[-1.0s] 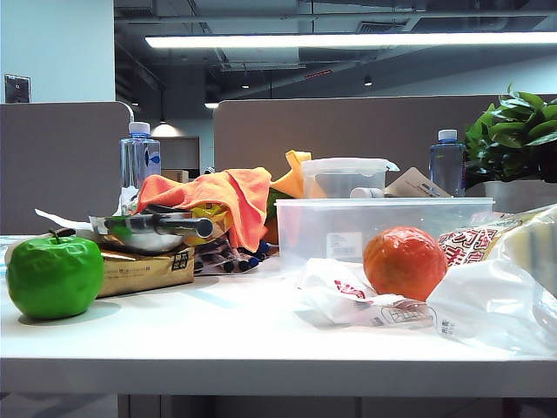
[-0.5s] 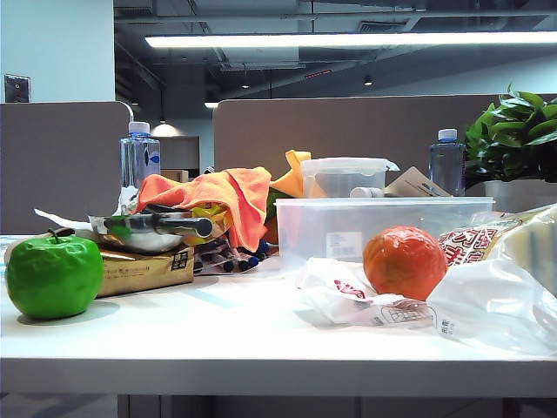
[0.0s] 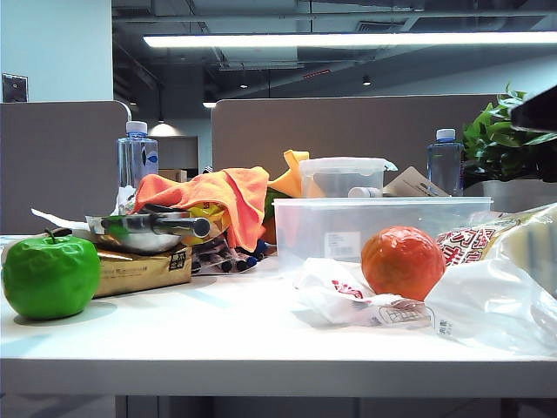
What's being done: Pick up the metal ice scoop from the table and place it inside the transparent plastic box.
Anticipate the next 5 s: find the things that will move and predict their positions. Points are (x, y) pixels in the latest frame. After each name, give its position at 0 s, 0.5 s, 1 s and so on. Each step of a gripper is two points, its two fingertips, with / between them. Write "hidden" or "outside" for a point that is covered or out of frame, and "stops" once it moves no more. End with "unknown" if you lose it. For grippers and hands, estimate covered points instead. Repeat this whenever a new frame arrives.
metal ice scoop: (150, 232) (150, 232) (150, 232) (150, 232) (150, 232) (164, 228) (192, 205) (215, 125) (281, 104) (370, 109) (382, 136)
robot's left gripper: outside (134, 131)/(183, 67) (157, 224)/(219, 167) (166, 254)/(224, 202) (165, 259)/(222, 210) (197, 245)/(207, 236) (206, 233)/(216, 224) (217, 159)/(226, 148) (256, 149)/(265, 144) (307, 165)/(314, 167) (311, 193)/(316, 197)
robot's right gripper: (513, 117)/(513, 117) (508, 114)/(508, 114) (508, 114)/(508, 114) (508, 114)/(508, 114) (508, 114)/(508, 114) (508, 114)/(508, 114) (508, 114)/(508, 114) (511, 116)/(511, 116) outside outside outside

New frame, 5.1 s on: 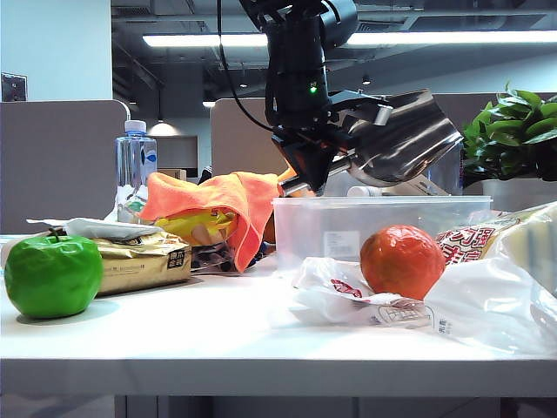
metal ice scoop: (386, 144) (390, 238) stops
robot's left gripper: (311, 191)/(319, 197) (311, 182)/(326, 193) (302, 123)/(304, 124) outside outside outside outside outside outside outside outside

